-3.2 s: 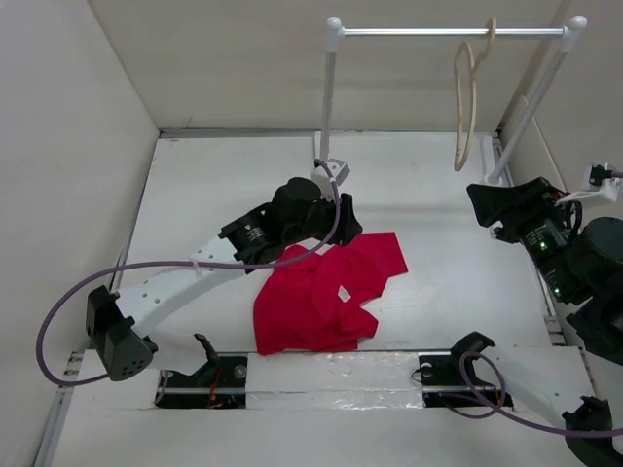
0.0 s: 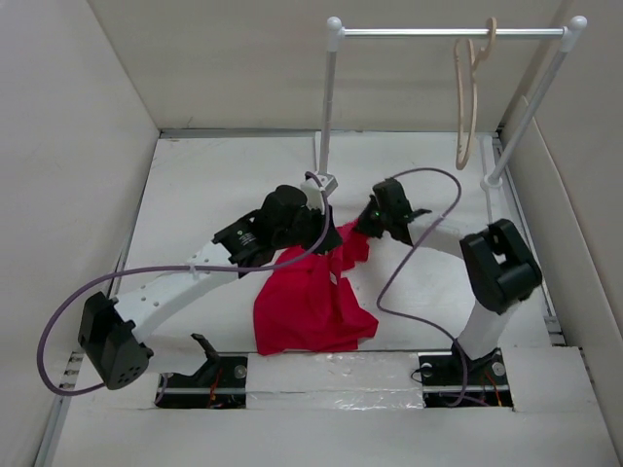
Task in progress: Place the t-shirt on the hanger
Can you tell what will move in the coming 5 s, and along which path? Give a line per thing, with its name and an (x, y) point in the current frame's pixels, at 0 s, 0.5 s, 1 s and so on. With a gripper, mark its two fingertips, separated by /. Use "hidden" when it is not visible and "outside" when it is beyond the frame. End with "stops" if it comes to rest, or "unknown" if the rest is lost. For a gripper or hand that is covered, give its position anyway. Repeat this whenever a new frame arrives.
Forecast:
robot's left gripper: (341, 240)/(343, 241) (351, 222)/(353, 223) (362, 213)/(365, 214) (365, 216)/(367, 216) (363, 217)/(366, 217) (365, 213)/(367, 213) (345, 208)/(355, 213) (348, 230)/(362, 239) (353, 230)/(358, 233) stops
robot's right gripper: (352, 227)/(352, 227) (342, 208)/(354, 213) (370, 232)/(384, 236) (357, 245)/(368, 246) (351, 238)/(358, 238) (357, 233)/(357, 233) (366, 233)/(366, 233) (365, 230)/(365, 230) (363, 233)/(363, 233) (369, 231)/(369, 231) (375, 232)/(375, 232)

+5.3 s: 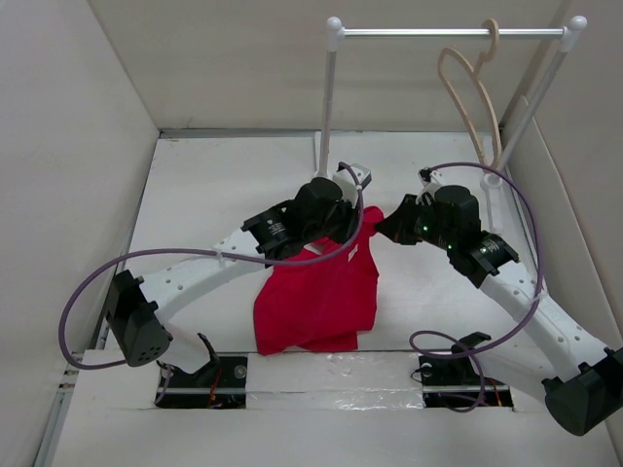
robot's left gripper: (357, 223)/(359, 225) (356, 222)/(358, 223) (350, 208)/(353, 209) (302, 183)/(305, 184) (343, 242)/(347, 244) (364, 238)/(379, 247) (369, 233)/(379, 239) (367, 226)/(379, 234) (370, 231)/(380, 239) (372, 229)/(381, 235) (375, 233)/(386, 240)
robot's right gripper: (378, 225)/(378, 225) (380, 227)/(380, 227) (386, 213)/(386, 213) (340, 203)/(340, 203) (382, 237)/(382, 237) (380, 233)/(380, 233) (382, 235)/(382, 235) (385, 241)/(385, 241) (385, 241)/(385, 241) (387, 244)/(387, 244) (391, 242)/(391, 242)

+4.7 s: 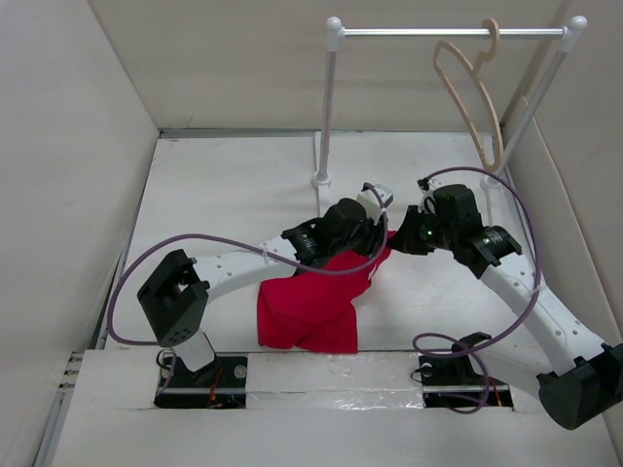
beige hanger: (472, 92) (472, 91) (472, 91) (472, 91) (471, 91) (471, 91) (472, 94) (471, 93) (485, 92) (492, 87) (459, 121)
robot's left gripper: (373, 233)/(383, 240) (378, 235)/(390, 244) (377, 227)/(380, 228) (324, 208)/(327, 209) (319, 217)/(323, 217) (347, 236)/(350, 237) (359, 240)/(362, 241) (362, 240)/(365, 241) (364, 242)/(367, 243) (364, 242)/(366, 243) (349, 220)/(352, 222)
robot's right gripper: (388, 244)/(388, 244) (392, 240)/(392, 240) (396, 239)/(396, 239) (341, 235)/(341, 235) (351, 219)/(351, 219) (377, 232)/(386, 235) (418, 162)/(418, 162) (478, 91)/(508, 104) (485, 121)/(489, 123) (488, 109)/(489, 110) (480, 125)/(481, 126)

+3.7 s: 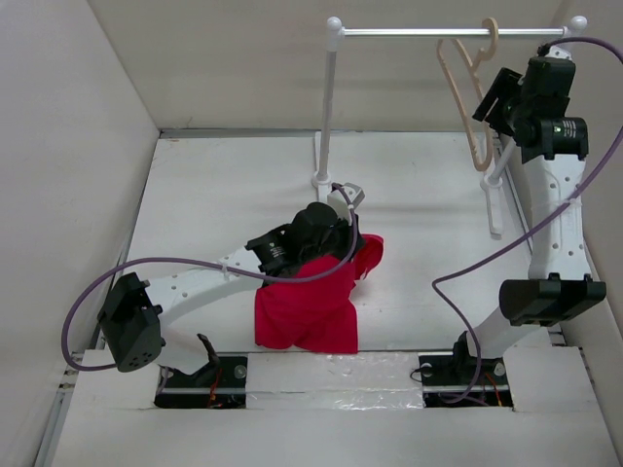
red t-shirt: (314, 296) (314, 296) (312, 292) (311, 283) (309, 279) (308, 278) (307, 277) (304, 268) (298, 243) (287, 170) (292, 176)
beige hanger: (470, 92) (494, 91) (490, 85) (439, 145) (419, 220) (411, 245) (393, 244) (340, 222) (303, 183) (303, 130) (305, 140)
robot's left gripper: (363, 240)/(366, 242) (364, 242)/(367, 244) (358, 233)/(360, 234) (346, 216)/(349, 217) (334, 196)/(337, 196) (335, 194)/(338, 195) (339, 195)/(342, 196) (338, 189)/(340, 190) (324, 176)/(327, 177) (291, 165)/(294, 167) (278, 144)/(297, 150)
robot's right gripper: (481, 108)/(505, 119) (489, 117)/(490, 118) (484, 113)/(485, 114) (459, 150)/(460, 150) (438, 254)/(439, 254) (428, 271)/(428, 271) (419, 269)/(420, 270) (359, 251)/(359, 251) (323, 218)/(324, 218) (334, 176)/(335, 175) (322, 187)/(323, 187)

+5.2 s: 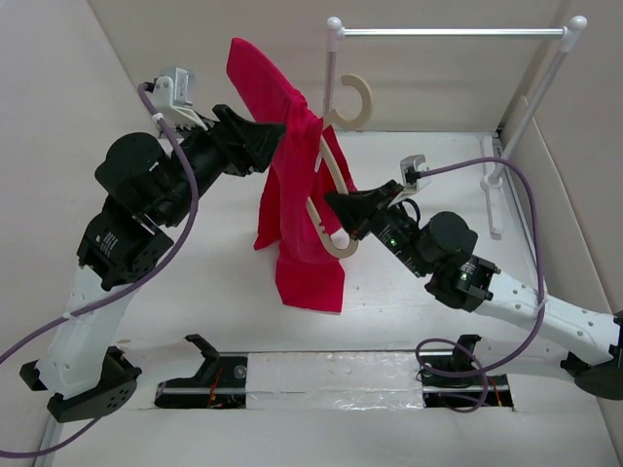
red t-shirt: (295, 178) (294, 186) (295, 191) (292, 198) (290, 209) (291, 209) (292, 207) (294, 200) (298, 200) (300, 208) (303, 226)
beige hanger: (307, 145) (303, 154) (300, 156) (291, 168) (282, 186) (281, 189) (286, 181) (294, 160) (296, 149) (294, 144) (294, 172)
robot's left gripper: (259, 123)/(284, 124) (286, 118)/(313, 107) (296, 129)/(309, 120) (289, 149)/(293, 145) (283, 165)/(287, 162) (286, 168)/(290, 164) (286, 163)/(289, 159) (296, 135)/(299, 131) (284, 107)/(288, 102) (282, 97)/(286, 93) (288, 173)/(290, 169)
robot's right gripper: (326, 191)/(327, 191) (323, 199)/(323, 199) (313, 201)/(314, 201) (301, 224)/(305, 221) (333, 224)/(333, 224) (338, 233)/(354, 225) (322, 256)/(322, 256) (331, 291)/(331, 291) (339, 315)/(339, 315) (347, 323)/(347, 323) (322, 330)/(341, 320)

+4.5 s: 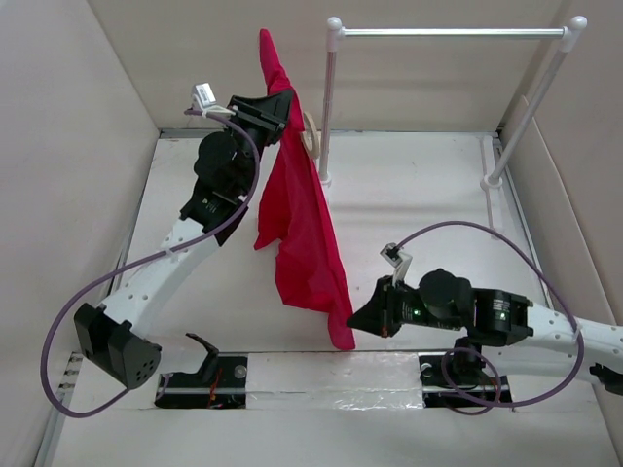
red t-shirt: (300, 206) (303, 224) (307, 242) (310, 258) (309, 256) (312, 257) (318, 269) (319, 270) (320, 270) (324, 269) (331, 266)
beige hanger: (294, 142) (294, 170) (293, 198) (293, 223) (299, 220) (314, 224) (338, 242) (339, 242) (339, 242) (345, 237) (352, 222)
robot's left gripper: (283, 93)/(287, 89) (288, 171)/(290, 167) (289, 183)/(290, 179) (289, 184)/(291, 180) (291, 189)/(293, 184) (280, 156)/(292, 145) (270, 141)/(294, 125) (288, 150)/(310, 133) (289, 134)/(291, 132) (274, 124)/(277, 122) (279, 176)/(295, 158)
robot's right gripper: (346, 324)/(346, 324) (322, 329)/(340, 320) (320, 271)/(320, 271) (299, 270)/(303, 269) (302, 265)/(302, 265) (326, 270)/(327, 270) (347, 275)/(348, 275) (347, 277)/(348, 277) (345, 279)/(346, 279) (353, 276)/(354, 276) (366, 256)/(367, 256)

